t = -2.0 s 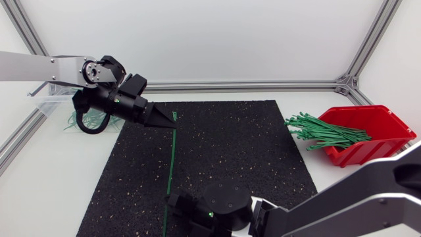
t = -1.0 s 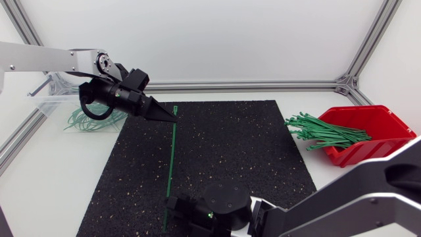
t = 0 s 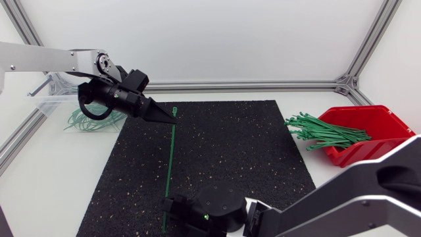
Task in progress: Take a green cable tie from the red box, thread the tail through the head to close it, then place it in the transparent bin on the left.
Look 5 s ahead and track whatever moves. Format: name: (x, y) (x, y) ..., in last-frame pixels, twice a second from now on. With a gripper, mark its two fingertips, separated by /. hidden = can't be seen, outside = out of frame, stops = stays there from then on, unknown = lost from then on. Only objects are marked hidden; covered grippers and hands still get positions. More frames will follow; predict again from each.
green cable tie: (170, 169) (170, 169) (170, 169) (170, 168) (171, 165) (172, 162) (173, 161) (172, 151) (181, 134) (187, 135) (189, 138)
robot's left gripper: (177, 123)/(177, 123) (178, 123)/(178, 123) (178, 123)/(178, 123) (175, 121)/(175, 121) (175, 114)/(175, 114) (178, 113)/(178, 113) (180, 118)/(180, 118) (175, 122)/(175, 122) (170, 124)/(170, 124) stops
robot's right gripper: (167, 203)/(160, 201) (167, 203)/(160, 201) (164, 205)/(159, 204) (162, 206)/(159, 205) (162, 206)/(159, 206) (160, 206)/(159, 206) (159, 202)/(159, 202) (154, 172)/(154, 172) (176, 151)/(176, 151) (190, 149)/(190, 149) (198, 154)/(198, 154)

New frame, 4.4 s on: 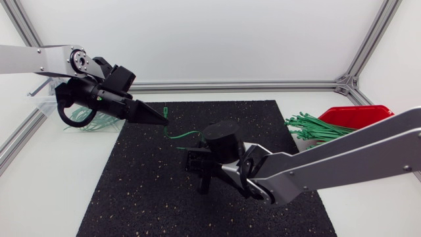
green cable tie: (186, 134) (189, 137) (189, 144) (189, 154) (188, 170) (187, 172) (188, 167) (190, 163) (191, 156) (192, 147) (193, 139)
robot's left gripper: (168, 125)/(168, 125) (168, 125)/(168, 125) (171, 125)/(171, 125) (172, 126)/(172, 126) (170, 130)/(170, 130) (172, 131)/(172, 131) (176, 126)/(176, 126) (183, 130)/(183, 130) (187, 133)/(187, 133) (189, 131)/(189, 131) (190, 126)/(190, 126)
robot's right gripper: (189, 150)/(189, 150) (196, 153)/(196, 153) (196, 154)/(196, 154) (192, 186)/(192, 186) (193, 221)/(193, 221) (187, 204)/(187, 204) (179, 207)/(179, 207) (185, 176)/(185, 176) (185, 158)/(185, 158) (187, 140)/(187, 140) (183, 128)/(183, 128)

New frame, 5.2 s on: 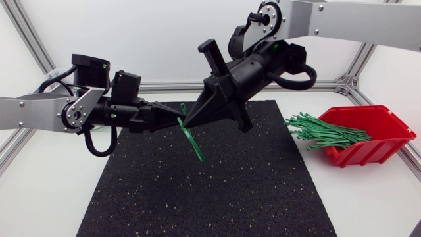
green cable tie: (191, 137) (191, 136) (191, 135) (193, 134) (192, 133) (192, 130) (194, 129) stops
robot's right gripper: (181, 128)/(181, 128) (179, 120)/(179, 120) (182, 120)/(182, 120) (182, 116)/(182, 116) (182, 116)/(182, 116) (183, 109)/(183, 109) (183, 111)/(183, 111) (188, 107)/(188, 107) (187, 111)/(187, 111) stops

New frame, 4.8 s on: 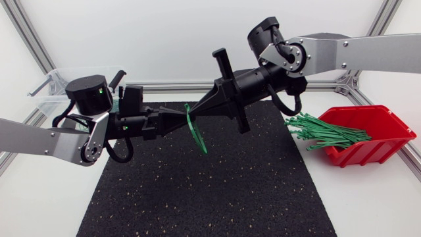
green cable tie: (195, 129) (197, 130) (196, 131) (196, 131) (196, 131) (196, 130) (196, 130) (195, 129) (197, 127) (200, 123) (202, 121)
robot's right gripper: (186, 114)/(186, 114) (186, 114)/(186, 114) (185, 113)/(185, 113) (185, 114)/(185, 114) (186, 116)/(186, 116) (187, 114)/(187, 114) (187, 108)/(187, 108) (180, 117)/(180, 117) (187, 112)/(187, 112) (187, 102)/(187, 102) (199, 101)/(199, 101)

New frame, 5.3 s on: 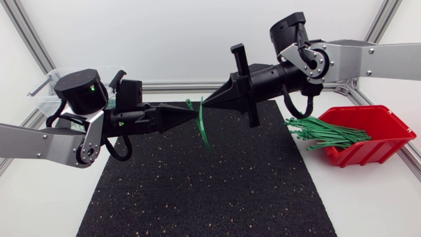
robot's right gripper: (200, 104)/(200, 104) (200, 98)/(200, 98) (200, 105)/(200, 105) (195, 110)/(195, 110) (191, 114)/(191, 114) (186, 114)/(186, 114) (187, 112)/(187, 112) (188, 111)/(188, 111) (188, 111)/(188, 111) (186, 112)/(186, 112) (186, 115)/(186, 115)

